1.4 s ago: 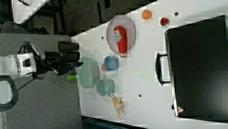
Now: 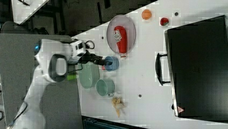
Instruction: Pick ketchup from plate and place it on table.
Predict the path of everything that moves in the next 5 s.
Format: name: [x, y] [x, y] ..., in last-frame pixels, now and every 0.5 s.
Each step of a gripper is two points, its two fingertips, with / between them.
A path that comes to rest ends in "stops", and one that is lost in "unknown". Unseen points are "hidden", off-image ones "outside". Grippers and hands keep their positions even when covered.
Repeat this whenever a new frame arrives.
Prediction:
red ketchup bottle: [121, 40] [121, 40] [121, 40] [120, 38] [120, 36] [116, 40] [114, 48] [112, 56] [118, 64] [132, 70] [143, 75]
black robot gripper: [112, 63]/[103, 58] [121, 54]/[111, 51] [126, 46]/[116, 45] [126, 42]/[117, 42] [126, 38]/[117, 39] [121, 42]/[112, 42] [119, 52]/[110, 50] [117, 62]/[109, 60] [121, 70]/[112, 66] [131, 75]/[122, 69] [133, 79]/[123, 70]

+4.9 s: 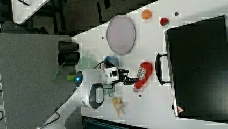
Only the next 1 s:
black robot gripper: [139, 79]/[129, 72] [114, 76]/[102, 67] [89, 72]/[76, 62]

